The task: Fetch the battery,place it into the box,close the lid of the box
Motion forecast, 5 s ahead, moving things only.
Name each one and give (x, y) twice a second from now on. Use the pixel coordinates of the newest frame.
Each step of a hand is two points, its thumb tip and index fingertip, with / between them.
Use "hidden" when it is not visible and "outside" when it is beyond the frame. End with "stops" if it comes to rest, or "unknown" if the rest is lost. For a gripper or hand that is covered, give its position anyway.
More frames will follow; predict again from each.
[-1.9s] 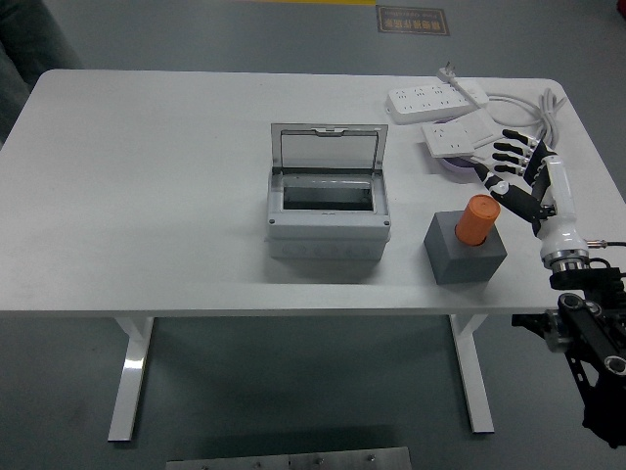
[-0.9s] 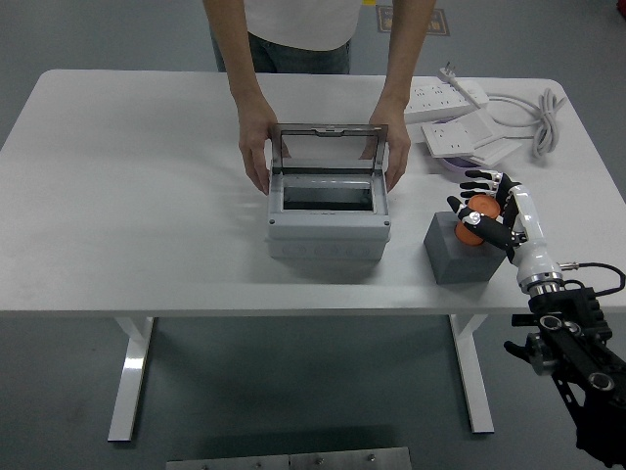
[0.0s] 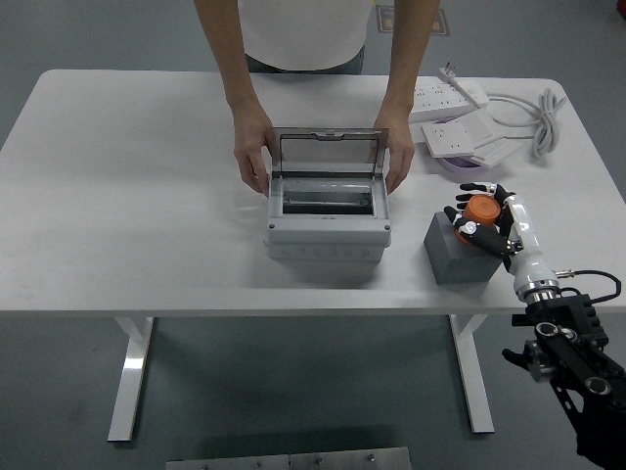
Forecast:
orange cylindrical battery: (477, 220) (477, 220) (476, 224) (476, 227) (476, 222) (475, 194) (441, 179) (390, 164) (354, 171) (342, 180) (346, 186)
black and white robot hand: (447, 209)/(462, 186) (448, 208)/(460, 189) (455, 212)/(456, 200) (456, 212)/(454, 199) (455, 205)/(453, 191) (447, 180)/(444, 165) (407, 180)/(403, 164) (356, 174)/(350, 159) (322, 181)/(316, 166) (311, 191)/(305, 177) (316, 198)/(310, 183)
human hand on the left: (279, 160)/(267, 195) (278, 157)/(267, 189) (299, 158)/(275, 194) (296, 166)/(278, 196) stops
human hand on the right: (372, 162)/(387, 193) (375, 160)/(386, 192) (369, 162)/(395, 194) (367, 166)/(396, 191) (367, 168)/(396, 189) (367, 168)/(396, 189) (367, 167)/(396, 189) (369, 166)/(397, 188) stops

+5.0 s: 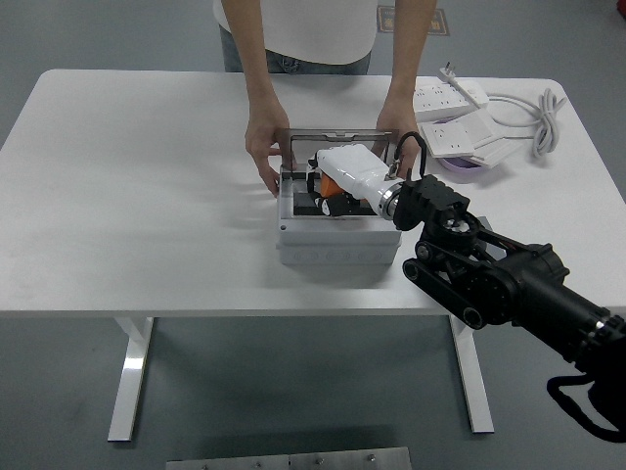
orange cylindrical battery: (346, 186) (349, 184) (346, 187) (347, 194) (347, 196) (348, 198) (350, 202) (352, 204) (343, 205) stops
black and white robot hand: (316, 198)/(310, 183) (317, 196)/(312, 182) (313, 197)/(305, 183) (312, 197)/(302, 182) (309, 198)/(300, 179) (309, 200)/(297, 178) (307, 202)/(296, 178) (301, 195)/(296, 173) (302, 189)/(301, 177) (312, 185)/(312, 179) (320, 182)/(320, 175)
human hand on the right: (372, 161)/(400, 184) (372, 161)/(400, 184) (372, 161)/(400, 184) (372, 161)/(400, 184) (372, 161)/(400, 184) (372, 161)/(400, 184) (372, 161)/(400, 184) (395, 170)/(420, 190) (419, 174)/(437, 193) (408, 187)/(422, 215) (379, 207)/(402, 241)

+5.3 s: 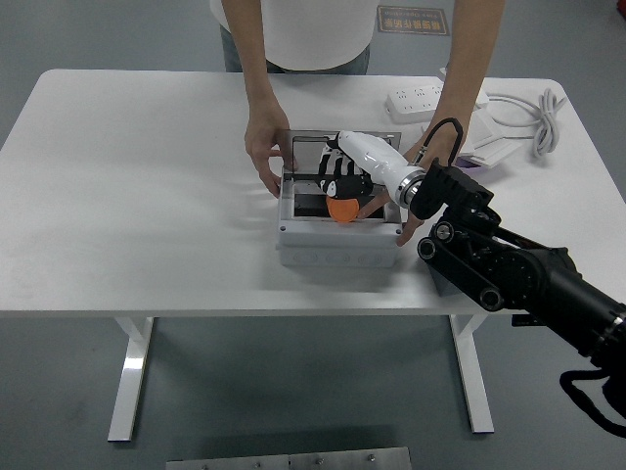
orange cylindrical battery: (342, 207) (347, 207) (354, 209) (359, 209) (364, 208) stops
transparent hinged box lid: (340, 155) (340, 155) (340, 155) (340, 155) (340, 155) (340, 155) (340, 155) (340, 156) (340, 161) (340, 169) (340, 175)
black and white robot hand: (320, 182)/(320, 175) (320, 172)/(322, 166) (327, 152)/(330, 147) (352, 108)/(356, 102) (344, 96)/(359, 84) (325, 101)/(348, 85) (308, 125)/(330, 111) (309, 131)/(330, 124) (310, 135)/(333, 137) (308, 144)/(336, 146) (306, 154)/(335, 155)
human hand on the right: (359, 216)/(399, 245) (385, 181)/(413, 210) (386, 164)/(410, 189) (372, 171)/(398, 191) stops

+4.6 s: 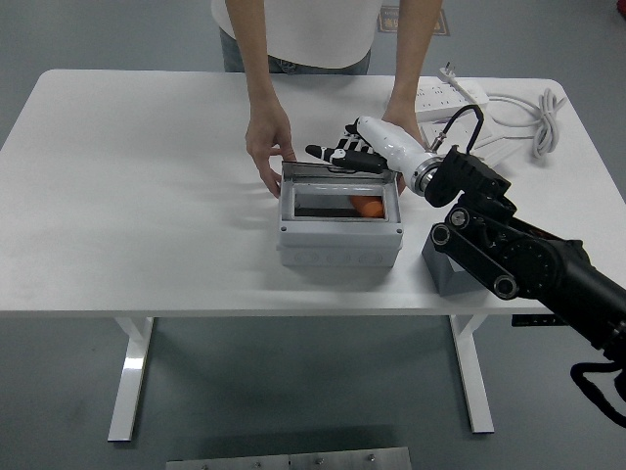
transparent hinged box lid: (340, 171) (340, 176) (340, 191) (339, 197) stops
black and white robot hand: (307, 149)/(335, 150) (305, 156)/(335, 157) (312, 151)/(342, 152) (363, 108)/(383, 122) (501, 80)/(486, 114) (624, 109)/(593, 146) (623, 128)/(600, 153) (624, 118)/(602, 137) (624, 113)/(604, 128) outside outside
human hand on the left: (294, 167)/(279, 196) (294, 168)/(279, 196) (292, 159)/(270, 191) (187, 64)/(170, 76) outside outside outside outside outside outside outside
human hand on the right: (374, 171)/(399, 193) (375, 171)/(399, 194) (377, 164)/(401, 195) (280, 78)/(289, 102) outside outside outside outside outside outside outside

